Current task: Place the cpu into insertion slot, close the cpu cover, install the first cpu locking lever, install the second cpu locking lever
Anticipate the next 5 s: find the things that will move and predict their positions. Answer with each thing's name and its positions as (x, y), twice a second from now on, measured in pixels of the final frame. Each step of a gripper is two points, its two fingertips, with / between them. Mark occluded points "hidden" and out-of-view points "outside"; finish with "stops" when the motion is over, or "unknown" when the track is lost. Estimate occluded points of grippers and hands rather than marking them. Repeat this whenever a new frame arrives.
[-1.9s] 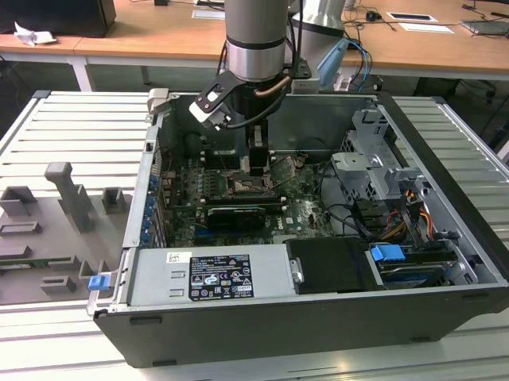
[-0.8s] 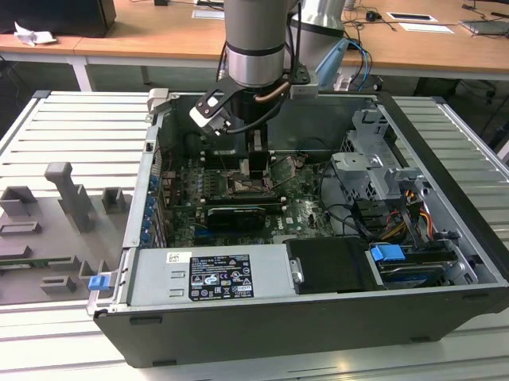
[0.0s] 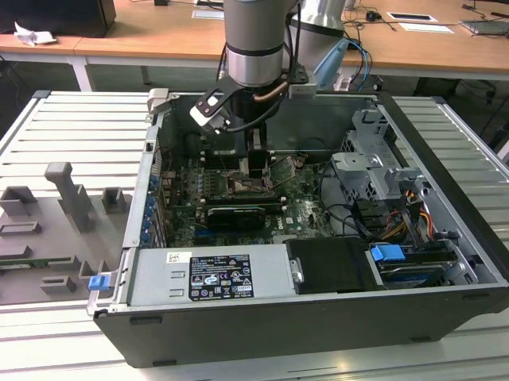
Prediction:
silver square CPU: (252, 167) (252, 168) (251, 170) (250, 172) (249, 173) (249, 175) (248, 177) (248, 178) stops
gripper: (256, 179)/(254, 162) (256, 180)/(254, 164) (253, 183)/(252, 166) (253, 184)/(251, 167) (253, 185)/(251, 169) (252, 187)/(250, 171) (250, 189)/(248, 173) (250, 191)/(247, 175) stops

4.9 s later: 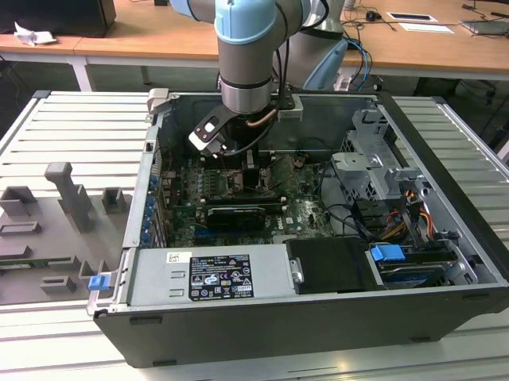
gripper: (250, 194)/(248, 175) (250, 191)/(248, 172) (249, 183)/(249, 177) (249, 180)/(249, 180) (249, 179)/(249, 179) (250, 179)/(250, 179) (252, 178)/(252, 178) (254, 172)/(254, 172) (262, 172)/(262, 172) (264, 167)/(263, 167) (268, 167)/(268, 167)

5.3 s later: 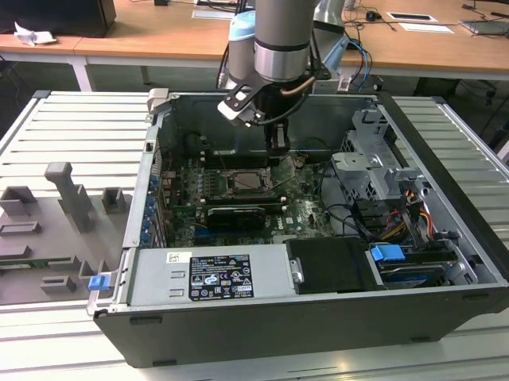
gripper: (272, 168)/(272, 167) (273, 167)/(273, 167) (284, 167)/(284, 167) (289, 166)/(289, 166) (296, 166)/(295, 166) (300, 165)/(300, 165) (305, 166)/(304, 165) (304, 169)/(304, 169) stops

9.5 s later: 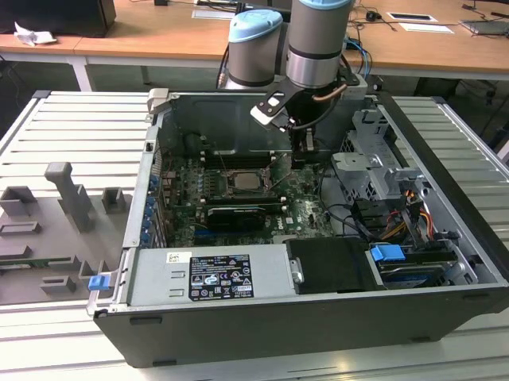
gripper: (297, 170)/(297, 169) (294, 170)/(294, 169) (292, 170)/(292, 169) (291, 170)/(291, 170) (290, 170)/(290, 170) (290, 170)/(289, 170) (289, 170)/(289, 170) (288, 170)/(288, 170) stops

